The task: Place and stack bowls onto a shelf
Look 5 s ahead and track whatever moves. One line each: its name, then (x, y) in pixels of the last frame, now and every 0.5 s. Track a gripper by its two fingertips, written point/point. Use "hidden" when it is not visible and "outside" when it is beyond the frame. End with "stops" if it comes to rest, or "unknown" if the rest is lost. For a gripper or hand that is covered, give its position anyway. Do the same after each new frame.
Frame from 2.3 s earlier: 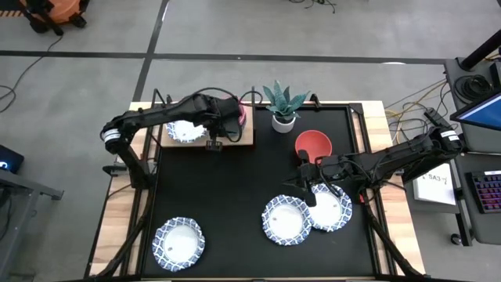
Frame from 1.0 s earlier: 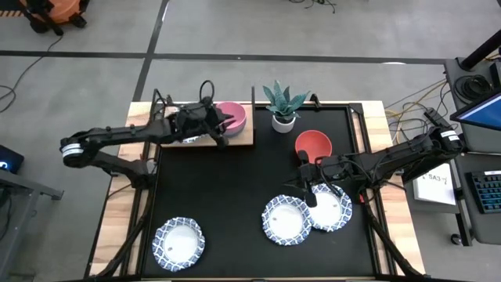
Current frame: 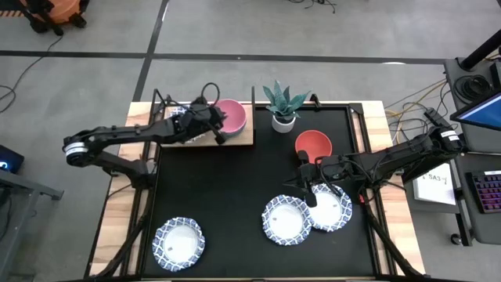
blue patterned paper bowl: (179, 244) (179, 244) (179, 244) (179, 244) (179, 244) (179, 244) (179, 244) (182, 239) (189, 230) (186, 186) (183, 142)
left gripper: (227, 120)/(227, 114) (222, 124)/(223, 116) (217, 134)/(218, 123) (213, 167)/(214, 152) (201, 209)/(207, 195) (186, 245)/(199, 235) (184, 248)/(198, 240) (190, 245)/(197, 241) (196, 243)/(200, 240) (196, 200)/(199, 196) (196, 157)/(199, 153)

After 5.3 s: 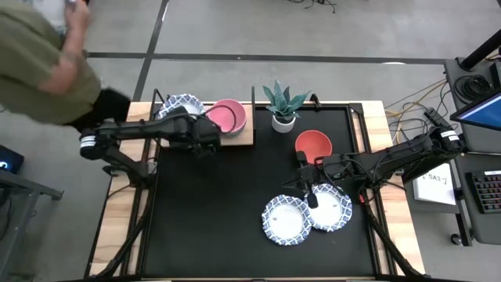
left gripper: (196, 131)/(198, 127) (193, 127)/(196, 124) (193, 135)/(200, 128) (194, 144)/(202, 133) (215, 171)/(218, 159) (239, 197)/(238, 186) (247, 205)/(249, 192) (255, 212)/(260, 199) (261, 216)/(268, 203) (263, 214)/(269, 205) (264, 212)/(268, 207)
right gripper: (282, 186)/(284, 183) (282, 186)/(284, 183) (282, 186)/(284, 183) (282, 186)/(284, 183) (282, 187)/(284, 184) (283, 188)/(285, 185) (286, 191)/(288, 188) (289, 193)/(291, 190) stops

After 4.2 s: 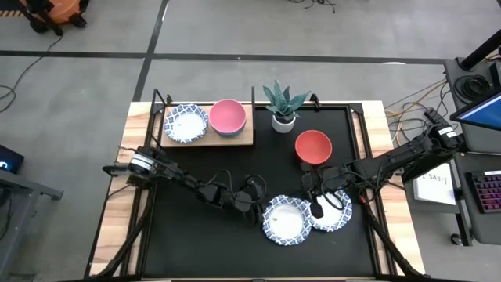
blue patterned paper bowl: (287, 220) (288, 218) (288, 219) (285, 219) (271, 215) (254, 204) (225, 166) (188, 113) (184, 116) (185, 120) (186, 123)
left gripper: (262, 216)/(270, 204) (263, 213)/(268, 206) (264, 212)/(268, 207) (262, 212)/(267, 207) (253, 207)/(257, 203) (237, 196)/(240, 191) (207, 162)/(209, 157) (170, 115)/(169, 110) (168, 119)/(168, 114) (170, 124)/(169, 117) (177, 135)/(177, 123)

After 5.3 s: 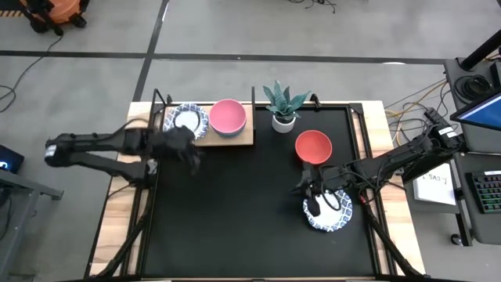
blue patterned paper bowl: (328, 207) (328, 207) (328, 207) (328, 207) (326, 205) (304, 200) (276, 195) (261, 196) (260, 197) (250, 186) (227, 153)
left gripper: (191, 154)/(193, 139) (216, 182)/(213, 172) (222, 183)/(218, 173) (222, 183)/(219, 173) (224, 183)/(221, 174) (234, 185)/(230, 174) (247, 191)/(244, 179) (250, 199)/(249, 188) (248, 197)/(248, 192) (235, 187)/(235, 182) (207, 153)/(208, 149)
right gripper: (289, 193)/(290, 190) (303, 193)/(302, 183) (318, 194)/(316, 181) (322, 193)/(320, 182) (322, 190)/(321, 183) (306, 188)/(306, 184) (282, 190)/(282, 186) (265, 193)/(265, 189) (264, 195)/(263, 187) (272, 184)/(272, 172) (281, 186)/(279, 172)

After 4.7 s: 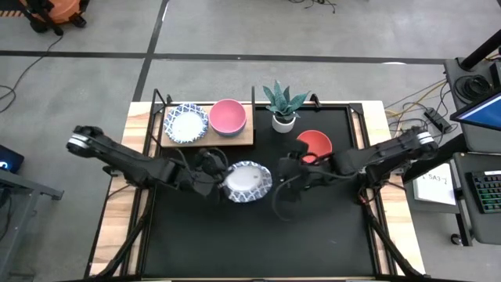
blue patterned paper bowl: (247, 182) (214, 133) (182, 114) (180, 117) (179, 120) stops
left gripper: (229, 183)/(230, 179) (193, 133)/(193, 128) (166, 120)/(166, 115) (165, 122)/(165, 118) (164, 125)/(164, 120) (163, 129)/(163, 124) (166, 133)/(167, 127) (167, 134)/(168, 128) (168, 134)/(169, 128) stops
right gripper: (276, 180)/(276, 166) (284, 190)/(282, 176) stops

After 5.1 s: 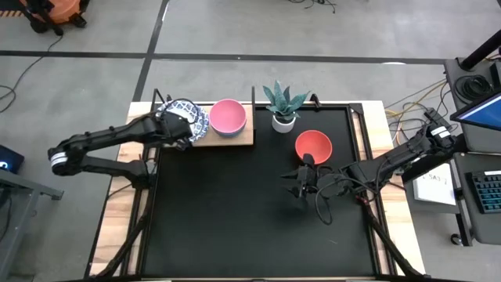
left gripper: (171, 134)/(172, 129) (172, 134)/(173, 130) (173, 135)/(174, 130) (175, 135)/(177, 130) (183, 135)/(184, 131) (180, 137)/(181, 132) (178, 138)/(181, 132) (180, 142)/(185, 132) (186, 164)/(192, 151) (193, 171)/(196, 161) (200, 174)/(200, 167)
right gripper: (282, 187)/(280, 176) (281, 187)/(280, 176) (280, 187)/(279, 176) (279, 186)/(279, 175) (279, 186)/(279, 175) (279, 183)/(278, 172) (277, 179)/(278, 169) (278, 178)/(279, 168) (281, 188)/(278, 177) (291, 179)/(289, 169) (303, 166)/(303, 157)

